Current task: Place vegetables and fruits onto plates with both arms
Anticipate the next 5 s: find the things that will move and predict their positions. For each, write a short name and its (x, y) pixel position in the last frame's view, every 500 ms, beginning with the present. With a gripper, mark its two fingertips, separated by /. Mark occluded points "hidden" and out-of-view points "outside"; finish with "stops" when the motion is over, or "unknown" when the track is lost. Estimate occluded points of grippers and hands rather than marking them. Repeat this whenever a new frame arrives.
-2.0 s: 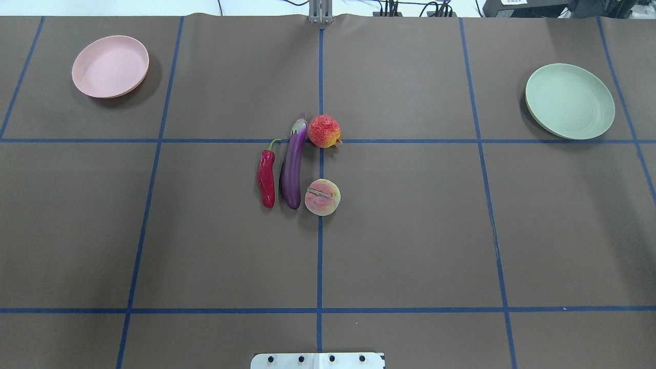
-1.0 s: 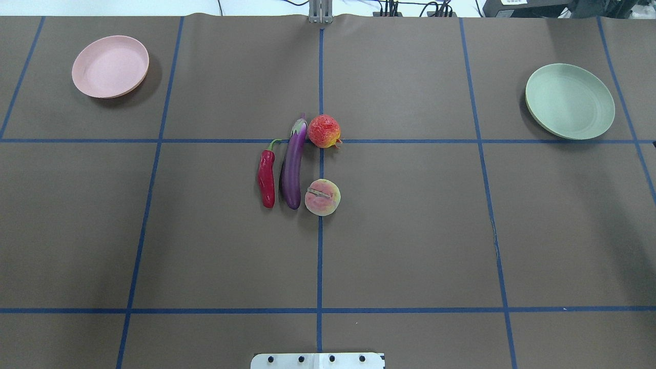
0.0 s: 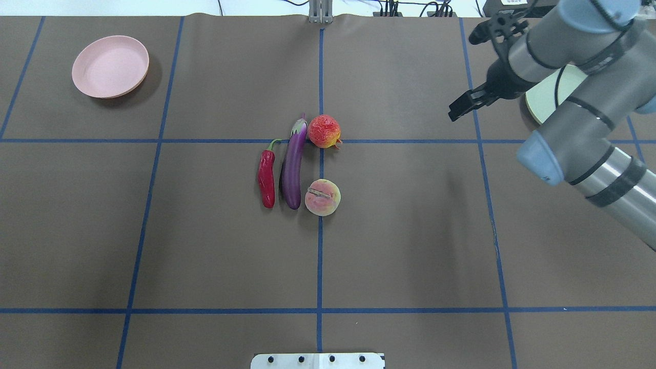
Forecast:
red pomegranate: (324, 131) (324, 131) (324, 131) (324, 131) (324, 131) (324, 131) (326, 128) (331, 117) (396, 82) (497, 65) (537, 77)
robot's right gripper: (449, 118)/(480, 104) (363, 120)/(398, 109) (323, 118)/(359, 110) (309, 121)/(345, 113) (310, 127)/(345, 119) (308, 132)/(343, 123) (309, 134)/(341, 126) (316, 120)/(344, 113) (378, 84)/(406, 76) (504, 71)/(527, 57) (555, 92)/(575, 77)

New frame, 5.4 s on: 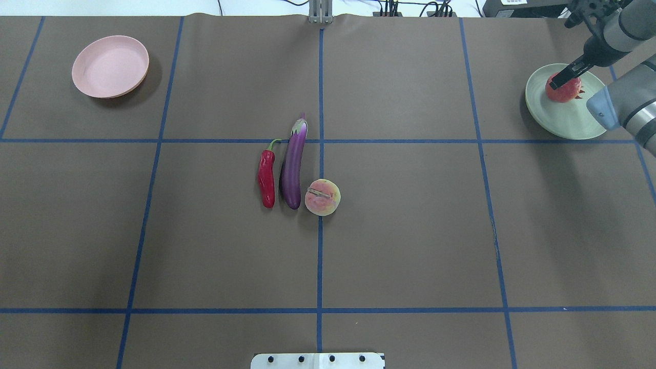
pink-yellow peach: (322, 197) (322, 197) (322, 197) (322, 197) (322, 197) (322, 197) (331, 182) (345, 160) (387, 132) (498, 94) (559, 86)
robot's right gripper: (550, 87)/(576, 71) (471, 71)/(503, 63) (341, 110)/(380, 104) (311, 153)/(350, 146) (300, 181)/(338, 174) (305, 193)/(342, 185) (306, 199)/(342, 191) (309, 191)/(341, 184) (362, 129)/(395, 118) (480, 88)/(507, 73) (561, 97)/(582, 81)

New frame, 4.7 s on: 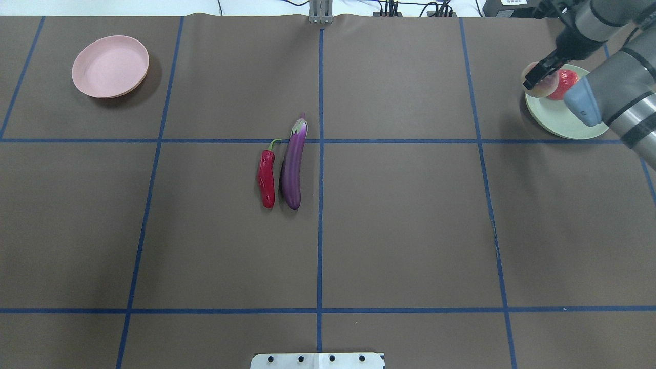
red pomegranate: (561, 84) (568, 79) stops
pink-yellow peach: (540, 79) (572, 90) (580, 95) (578, 98) stops
robot's left gripper: outside outside outside outside outside outside outside (71, 113)/(108, 118) (189, 148)/(227, 147) (247, 165)/(283, 165) (245, 161)/(281, 162)
robot's right gripper: (522, 88)/(545, 72) (569, 102)/(589, 86) (576, 94)/(603, 79) (640, 73)/outside outside outside stops

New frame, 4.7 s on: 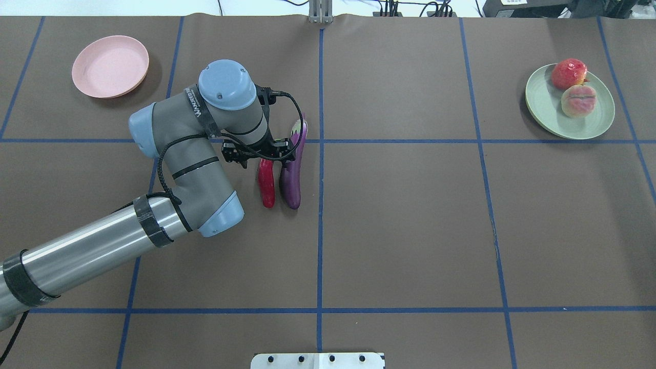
red chili pepper: (268, 176) (268, 176) (267, 177) (265, 178) (259, 174) (230, 147) (153, 90) (108, 76) stops
robot's left gripper: (248, 166)/(284, 165) (243, 158)/(279, 159) (240, 164)/(274, 165) (244, 167)/(275, 168) (252, 169)/(269, 170) (237, 140)/(248, 141) (154, 83)/(165, 86) (96, 60)/(110, 66) (99, 40)/(132, 51) (192, 87)/(229, 87) (268, 151)/(304, 148)

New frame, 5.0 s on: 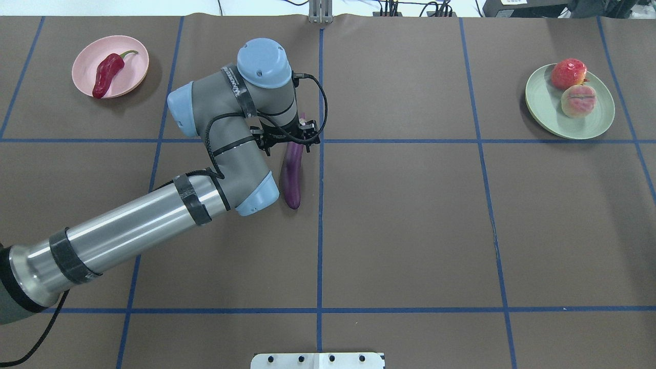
purple eggplant: (293, 164) (297, 164) (250, 124) (203, 84) (139, 47) (132, 52) (140, 60) stops
robot's left gripper: (270, 152)/(306, 149) (286, 170)/(310, 168) (290, 169)/(305, 168) (247, 115)/(262, 116) (130, 52)/(145, 56) (122, 58)/(138, 62) (109, 51)/(136, 59) (99, 45)/(115, 50) (87, 37)/(111, 44) (27, 33)/(61, 41) outside

